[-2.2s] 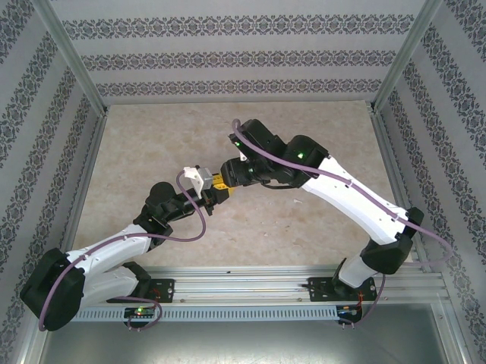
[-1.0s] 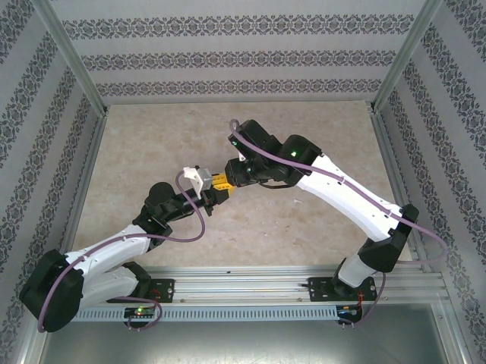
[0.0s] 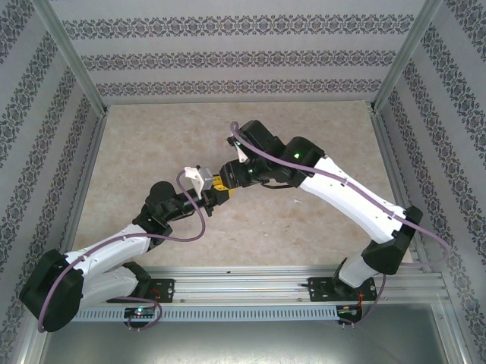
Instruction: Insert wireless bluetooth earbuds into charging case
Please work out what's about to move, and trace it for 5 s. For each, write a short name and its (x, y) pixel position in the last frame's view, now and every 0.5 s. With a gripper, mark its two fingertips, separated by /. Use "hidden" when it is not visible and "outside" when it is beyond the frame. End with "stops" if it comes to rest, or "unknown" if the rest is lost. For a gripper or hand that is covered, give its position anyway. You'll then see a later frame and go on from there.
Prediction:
robot's left gripper: (234, 181)/(235, 184) (235, 173)/(237, 176) (235, 168)/(237, 171) (237, 163)/(239, 166) (240, 163)/(241, 166) (243, 165)/(246, 172) (244, 165)/(247, 174) (245, 168)/(247, 172) (243, 172)/(244, 176) (240, 176)/(242, 180) (240, 177)/(242, 181)
robot's right gripper: (224, 177)/(238, 173) (249, 165)/(264, 167) (239, 161)/(247, 170) (239, 157)/(242, 163) (243, 157)/(244, 161) (246, 161)/(248, 165) (244, 163)/(246, 166) (243, 163)/(247, 169) (244, 167)/(250, 172) (243, 166)/(251, 171) (248, 171)/(254, 174)

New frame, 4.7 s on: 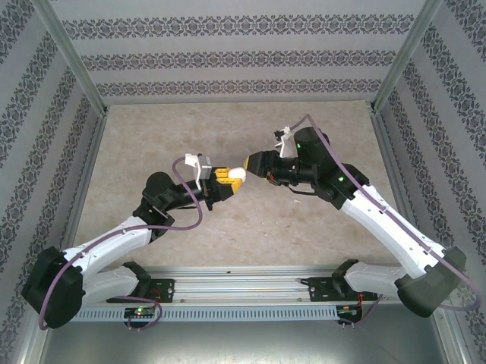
robot's right gripper: (243, 165)/(250, 169) (242, 174)/(249, 177) (235, 169)/(242, 172) (233, 167)/(241, 170) (232, 156)/(243, 159) (243, 169)/(249, 166) (237, 177)/(246, 170) (237, 170)/(249, 162) (244, 169)/(257, 163) (239, 175)/(250, 168) (246, 166)/(258, 162)

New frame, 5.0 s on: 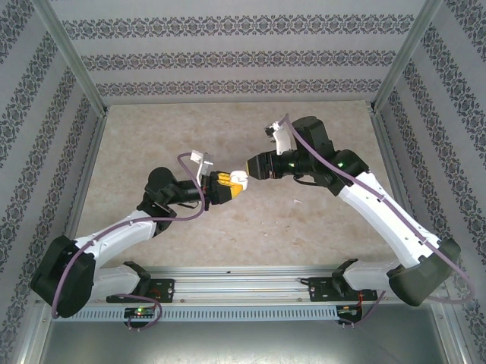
white charging case: (239, 180) (238, 183) (236, 185) (234, 188) (233, 188) (233, 187) (232, 189) (231, 190) (229, 190) stops
white earbud: (235, 180) (234, 182) (233, 185) (231, 188) (230, 188) (229, 187) (229, 189) (229, 190) (226, 190) stops
robot's left gripper: (242, 183)/(242, 186) (241, 184)/(242, 188) (240, 187)/(240, 191) (237, 190)/(238, 195) (236, 190)/(237, 195) (234, 188)/(235, 193) (234, 191)/(236, 196) (233, 192)/(234, 197) (231, 191)/(232, 196) stops
robot's right gripper: (246, 166)/(258, 162) (252, 168)/(264, 163) (236, 182)/(247, 176) (233, 180)/(243, 174) (245, 165)/(256, 162) (276, 177)/(289, 180) (286, 188)/(301, 191) (285, 196)/(300, 199) (274, 207)/(288, 211) (281, 204)/(291, 208) (284, 199)/(293, 204)

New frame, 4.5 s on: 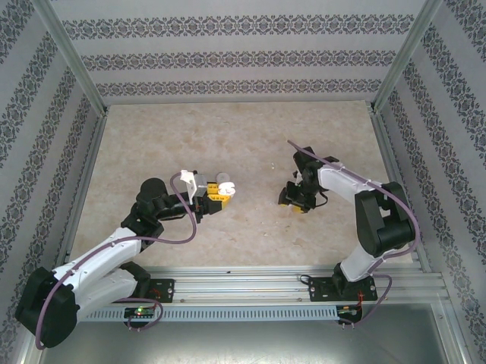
white earbud: hidden hidden hidden (283, 206) (279, 209) (279, 210) (279, 210) (279, 209) (279, 209) (277, 196) hidden
robot's right gripper: (281, 204)/(292, 209) (284, 199)/(293, 204) (283, 202)/(290, 205) (280, 202)/(284, 204) (277, 203)/(282, 205) (271, 207)/(281, 209) (272, 199)/(282, 199) (274, 205)/(283, 205) (276, 207)/(282, 207) (274, 193)/(278, 193) (262, 176)/(266, 176)

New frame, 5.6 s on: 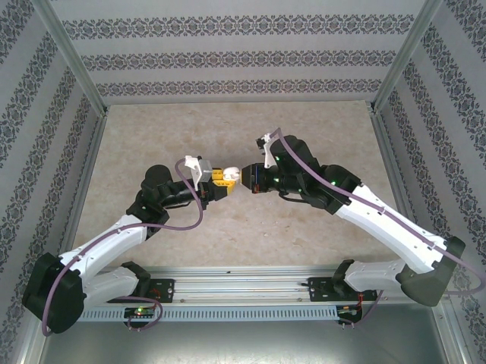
robot's right gripper: (241, 174)/(244, 174) (235, 170)/(238, 170) (235, 167)/(238, 167) (234, 167)/(237, 167) (234, 168)/(237, 167) (234, 165)/(236, 165) (232, 164)/(235, 164) (232, 169)/(235, 169) (233, 170)/(236, 170) (237, 181)/(240, 180) (231, 171)/(234, 171)

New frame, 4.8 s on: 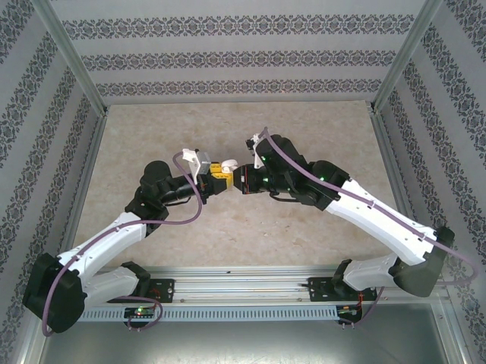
robot's right gripper: (233, 177)/(236, 177) (232, 167)/(235, 167) (231, 166)/(234, 166) (231, 164)/(234, 164) (233, 154)/(235, 154) (235, 160)/(237, 160) (234, 162)/(236, 162) (233, 164)/(235, 163) (236, 167)/(238, 167) (237, 166)/(240, 166) (233, 158)/(235, 158)

